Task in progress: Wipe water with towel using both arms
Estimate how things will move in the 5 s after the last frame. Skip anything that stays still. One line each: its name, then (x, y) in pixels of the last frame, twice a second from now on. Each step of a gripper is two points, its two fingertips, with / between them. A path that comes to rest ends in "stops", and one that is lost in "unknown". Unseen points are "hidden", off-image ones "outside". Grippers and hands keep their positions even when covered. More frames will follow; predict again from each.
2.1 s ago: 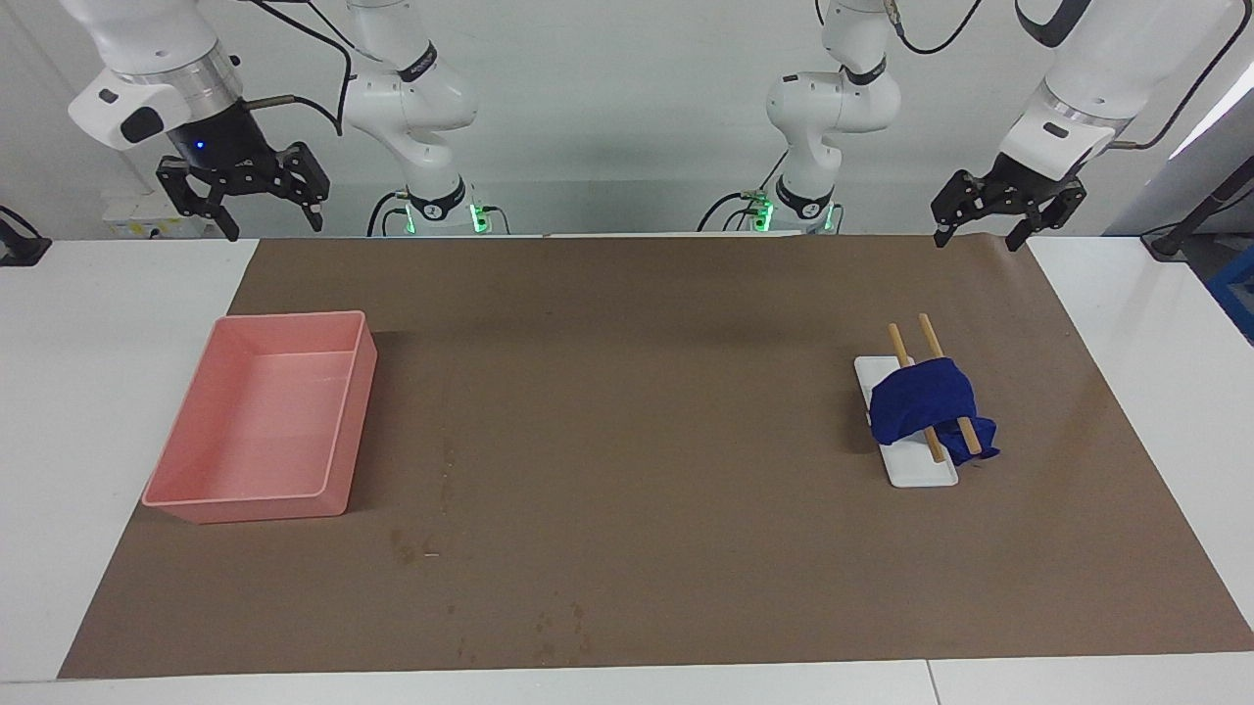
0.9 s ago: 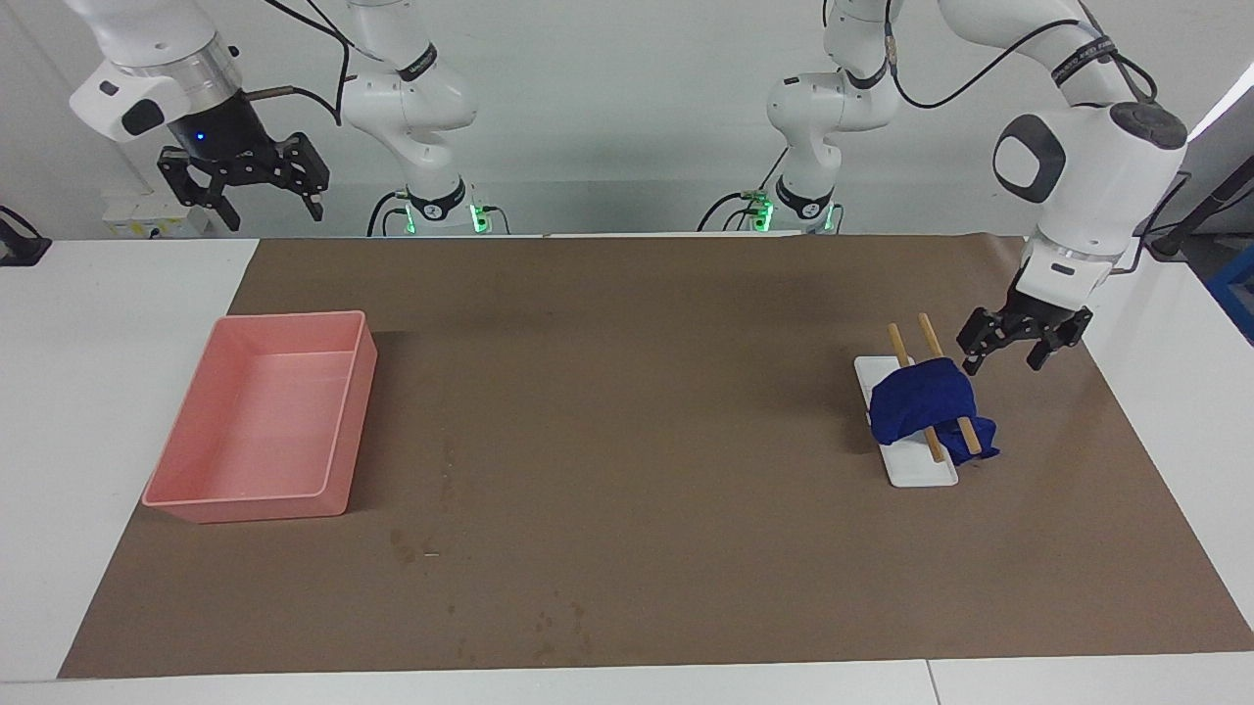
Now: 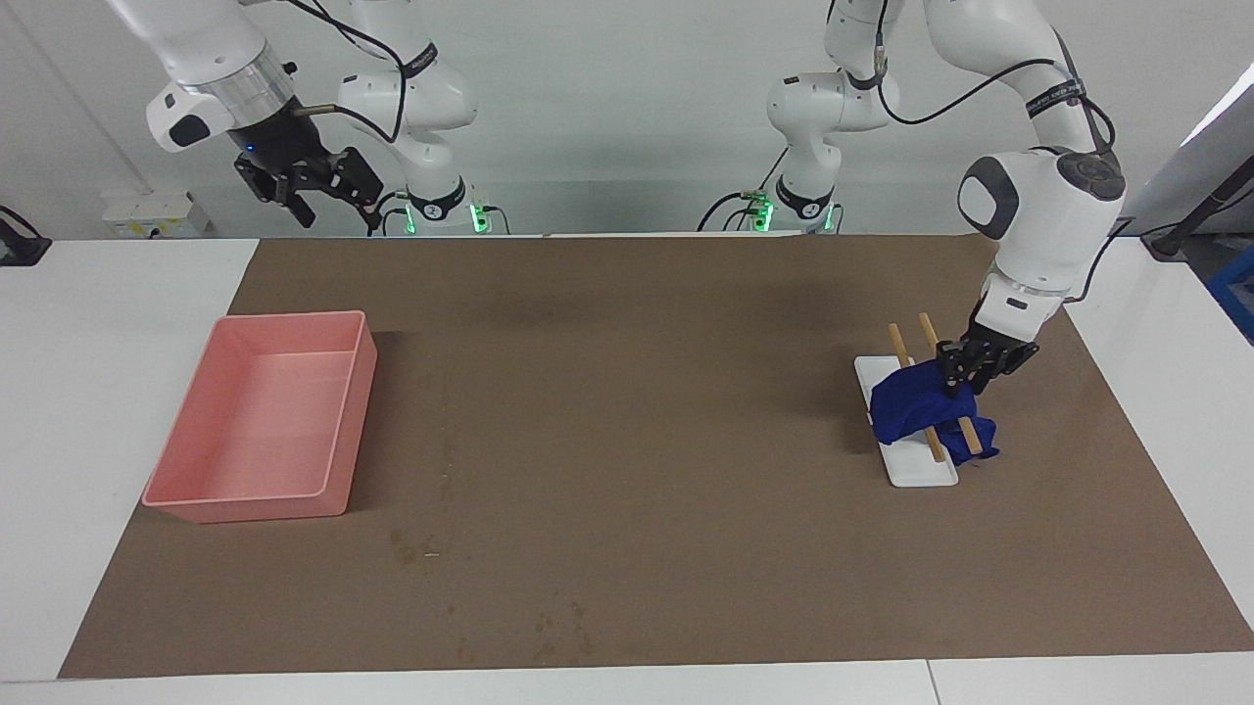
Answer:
blue towel: (929, 405) (927, 395) (887, 348) (729, 305) (680, 308) (653, 305) (651, 305) (650, 308) (624, 316) (555, 333) (463, 346)
robot's left gripper: (961, 392)/(970, 391) (956, 373)/(961, 372) (900, 312)/(901, 309) (771, 269)/(769, 264) (710, 277)/(707, 272) (680, 268)/(677, 263) (680, 264)/(677, 259) (674, 262)/(671, 257) (704, 281)/(682, 249) (768, 314)/(763, 285) (801, 311)/(842, 295)
robot's right gripper: (371, 226)/(419, 235) (472, 228)/(487, 252) (542, 227)/(533, 262) (580, 278)/(560, 315) (643, 274)/(632, 309) (650, 271)/(640, 304) (652, 283)/(649, 303) (649, 293)/(649, 299) (617, 299)/(622, 302) (551, 306)/(559, 307) (457, 314)/(468, 312)

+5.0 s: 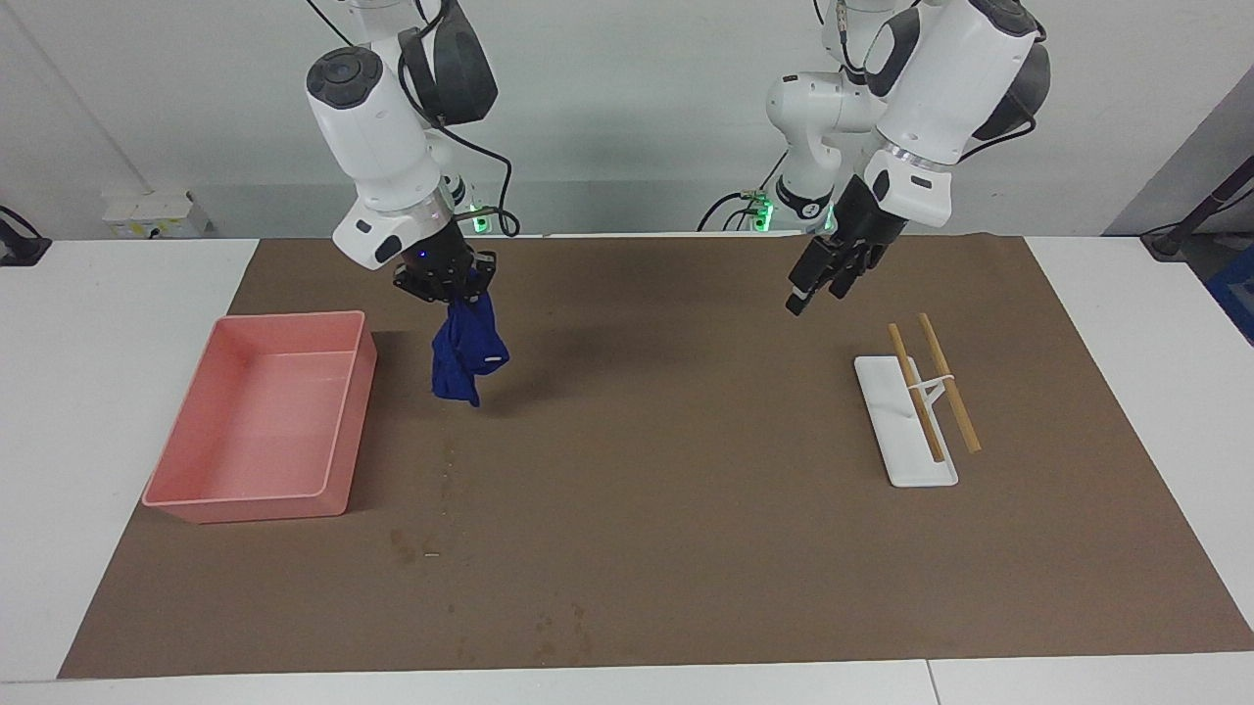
blue towel: (466, 347) (433, 343) (434, 350) (439, 371) (442, 405) (422, 457) (404, 507) (411, 527) (431, 539) (391, 553) (392, 558)
robot's left gripper: (796, 312)/(835, 296) (876, 295)/(940, 292) (896, 293)/(962, 295) (926, 279)/(993, 280) (923, 267)/(991, 268) stops
robot's right gripper: (462, 313)/(472, 312) (423, 312)/(433, 310) (426, 322)/(435, 320) (434, 363)/(443, 361) (439, 409)/(448, 407) (416, 462)/(425, 459) (398, 517)/(408, 513) (409, 538)/(419, 534) (455, 543)/(465, 539) (383, 561)/(393, 556) (421, 558)/(431, 554)

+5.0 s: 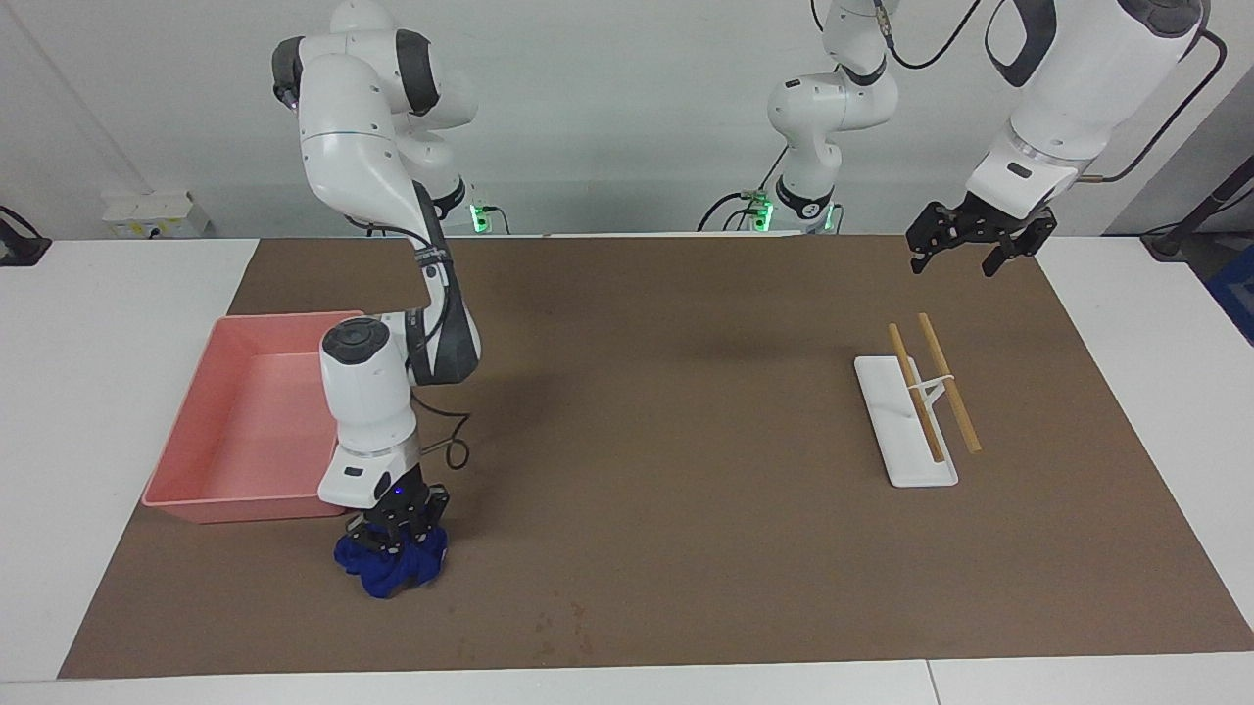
blue towel: (392, 558) (417, 556) (425, 530) (431, 494) (411, 415) (393, 362) (340, 315) (298, 335) (239, 368) (247, 396) (274, 409)
robot's right gripper: (424, 557)/(434, 553) (440, 545)/(450, 541) (443, 505)/(453, 502) (435, 443)/(444, 441) (401, 384)/(410, 382) (377, 332)/(387, 330) (320, 276)/(332, 274) (266, 292)/(279, 289) (207, 327)/(220, 323) (224, 367)/(236, 363) (223, 369)/(251, 360)

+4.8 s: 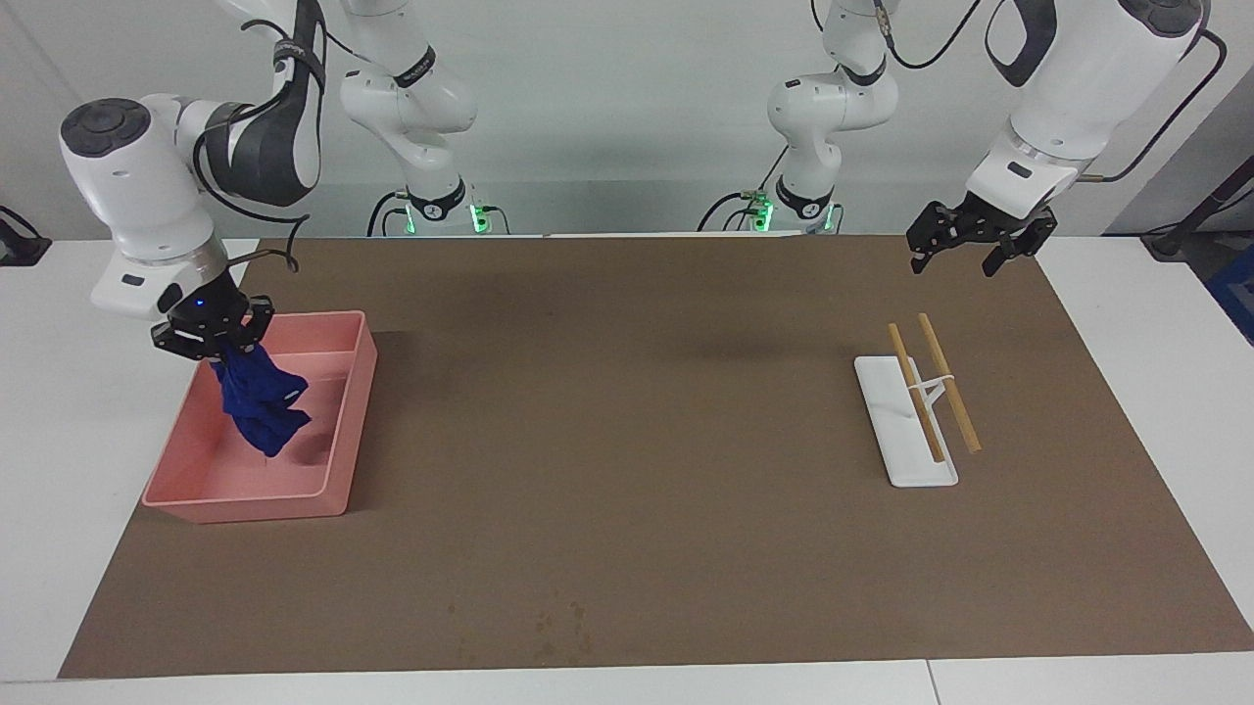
blue towel: (261, 398) (298, 429) stops
robot's right gripper: (230, 368)/(244, 363) (202, 370)/(264, 350) (192, 359)/(268, 337) (211, 311)/(290, 294) (260, 279)/(338, 264) (257, 260)/(333, 246) (267, 217)/(341, 205) (269, 212)/(343, 200) (263, 220)/(340, 207) stops

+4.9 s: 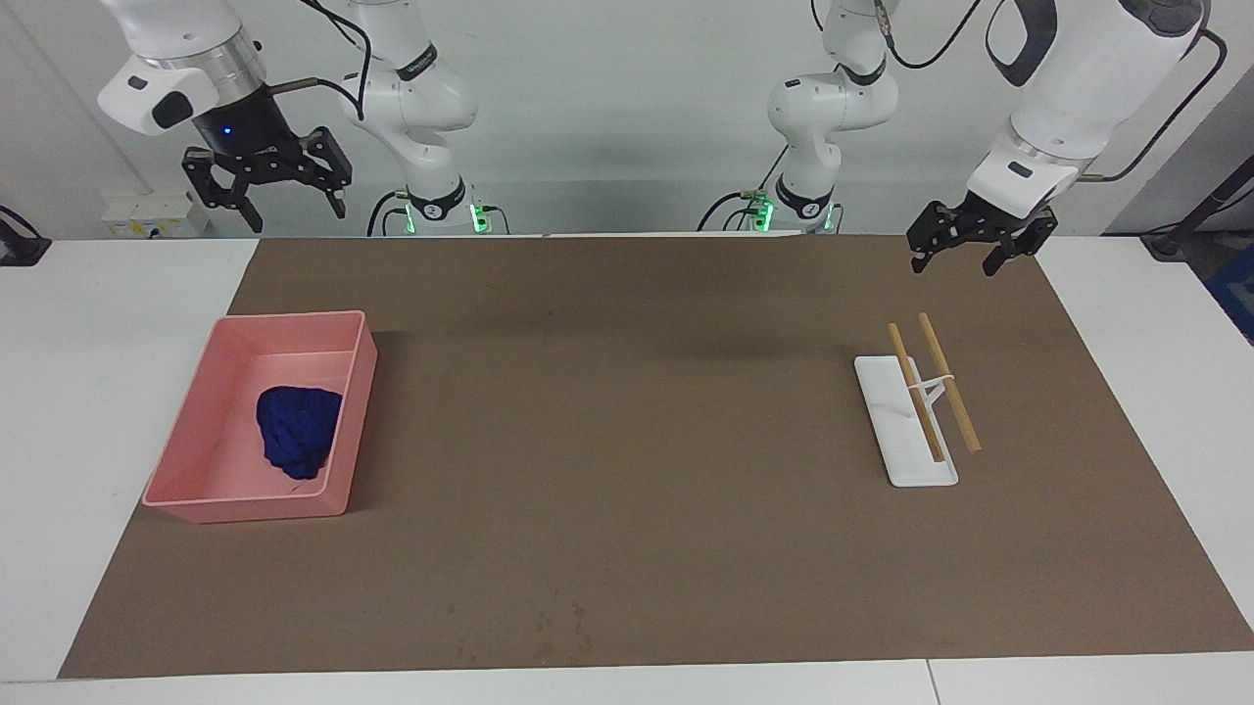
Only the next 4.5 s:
robot's right gripper: (262, 226)/(339, 214) (246, 240)/(324, 228) (248, 241)/(327, 229) (240, 243)/(318, 231) stops

